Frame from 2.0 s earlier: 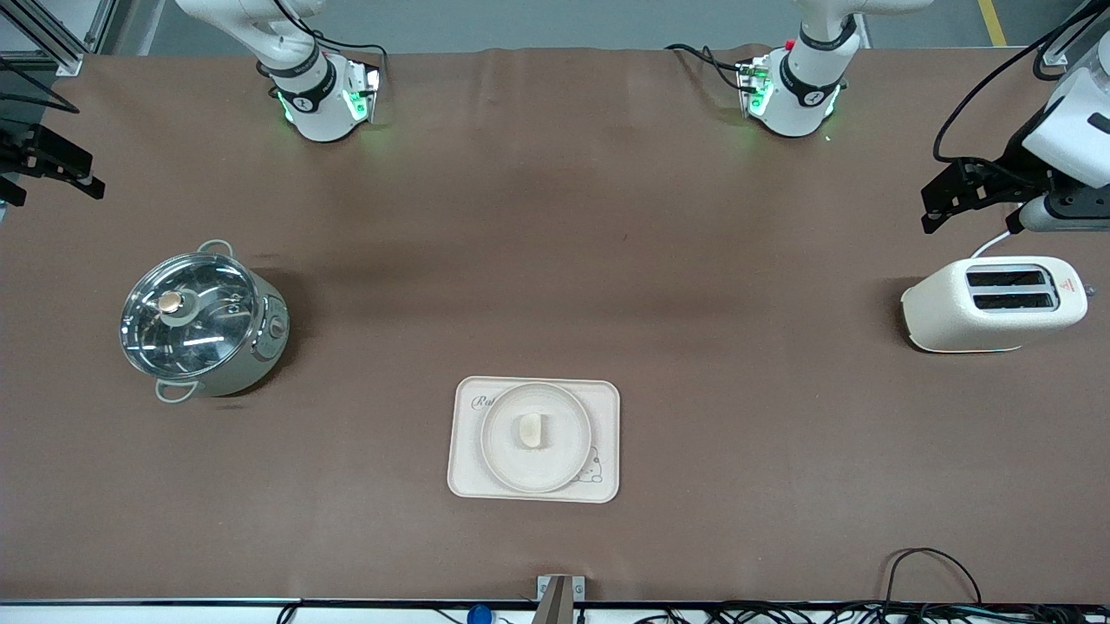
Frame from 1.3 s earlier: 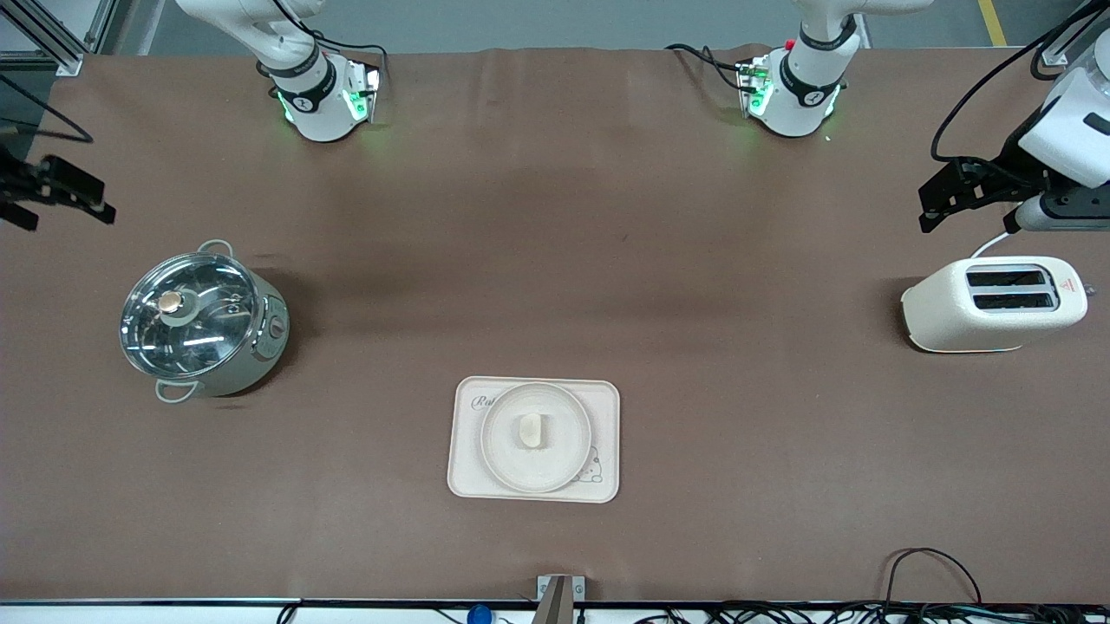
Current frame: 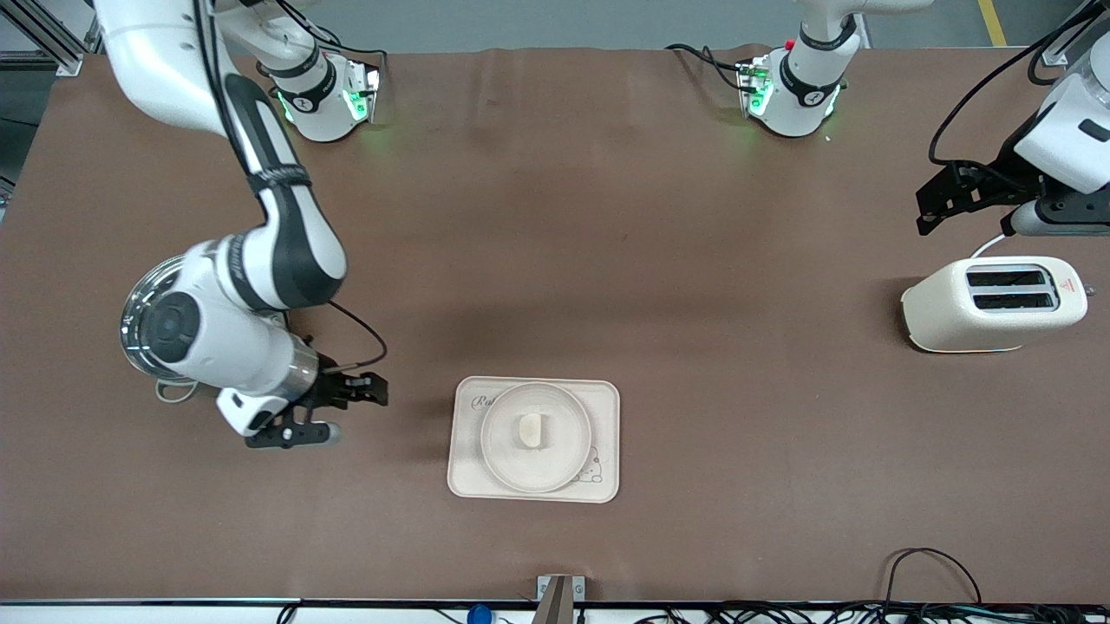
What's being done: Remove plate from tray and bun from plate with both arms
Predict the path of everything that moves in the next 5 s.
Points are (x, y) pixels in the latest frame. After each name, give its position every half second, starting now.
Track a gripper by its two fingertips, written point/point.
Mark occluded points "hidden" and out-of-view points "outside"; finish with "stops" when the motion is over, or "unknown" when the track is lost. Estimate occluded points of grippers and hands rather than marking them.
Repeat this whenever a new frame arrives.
round cream plate: (536, 437) (536, 437) (536, 437) (536, 437) (537, 434) (539, 431) (544, 408) (549, 355) (551, 317) (549, 309) (548, 307)
small pale bun: (531, 430) (531, 430) (531, 430) (531, 430) (532, 428) (534, 423) (538, 399) (544, 346) (546, 309) stops
robot's right gripper: (344, 403)/(382, 399) (428, 423)/(457, 419) (462, 433)/(486, 431) (479, 431)/(495, 430) (483, 432)/(490, 431) (485, 433)/(487, 433) (487, 423)/(489, 422) (490, 367)/(492, 366) (504, 330)/(506, 330) (500, 325)/(502, 324) (473, 328)/(499, 319)

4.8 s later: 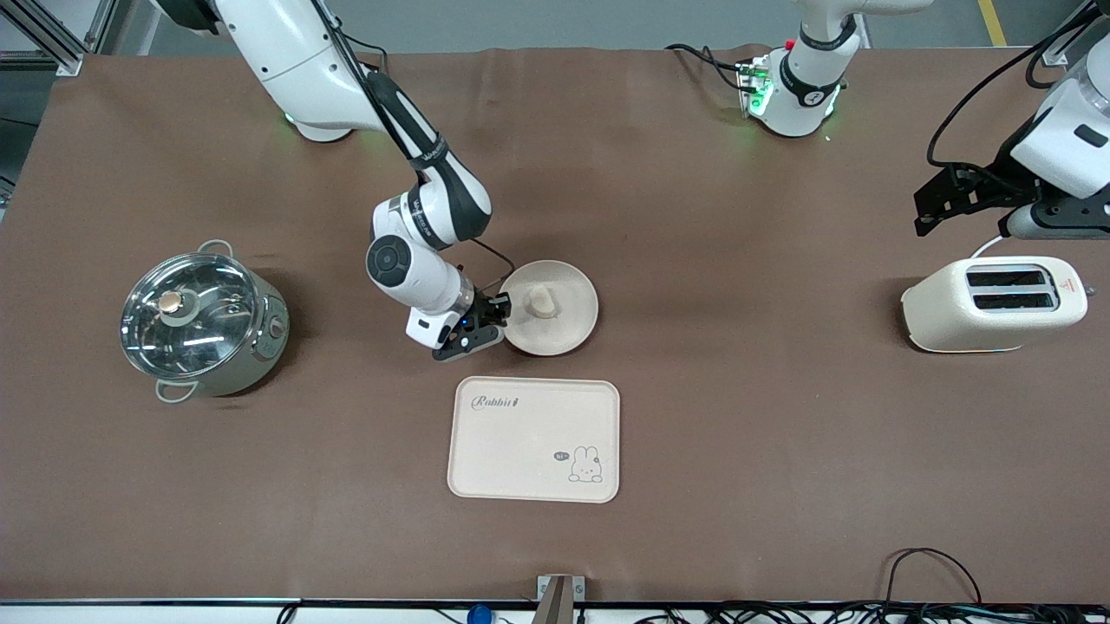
small pale bun: (543, 302) (543, 302) (543, 302) hidden hidden hidden hidden hidden (779, 392) (768, 390) (753, 385)
robot's left gripper: (921, 230)/(998, 231) (852, 219)/(925, 218) (601, 266)/(659, 253) (530, 308)/(575, 292) (518, 313)/(559, 295) (523, 308)/(544, 298) (561, 318)/(567, 315) (732, 365)/(738, 365) (776, 386)/(782, 386) (760, 387)/(800, 386) (760, 391)/(808, 390)
robot's right gripper: (491, 327)/(502, 322) (395, 344)/(442, 327) (234, 334)/(296, 323) (107, 276)/(176, 273) (18, 222)/(88, 222) (34, 208)/(104, 208) (32, 210)/(104, 210) (35, 218)/(106, 218) (37, 224)/(109, 224) stops

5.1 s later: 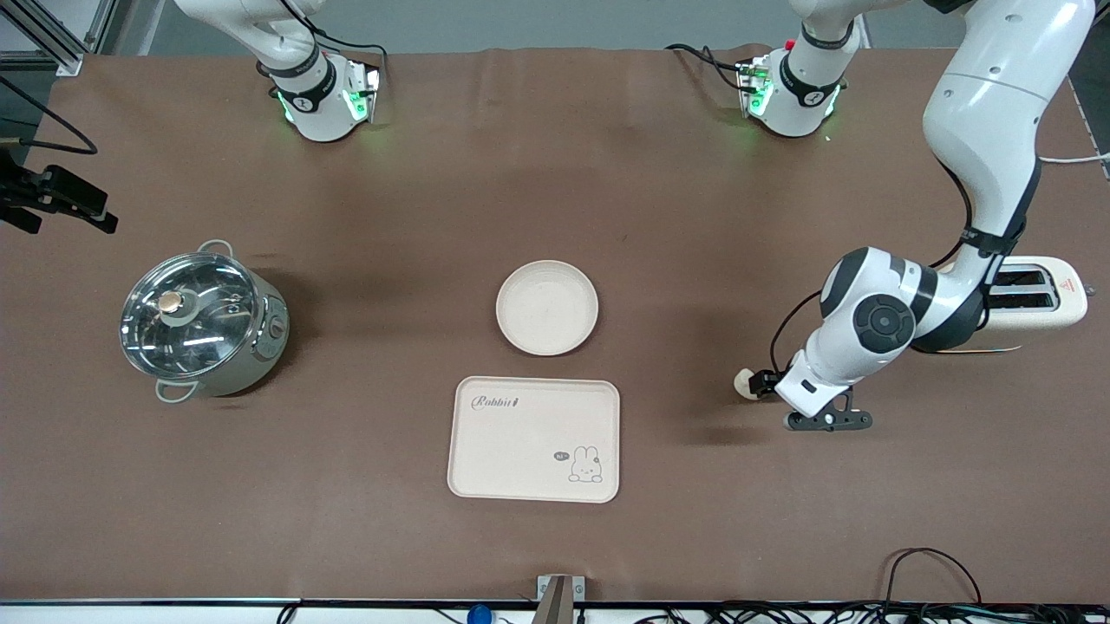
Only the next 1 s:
robot's left gripper: (761, 393)/(809, 392) (796, 357)/(860, 354) (894, 284)/(968, 283)

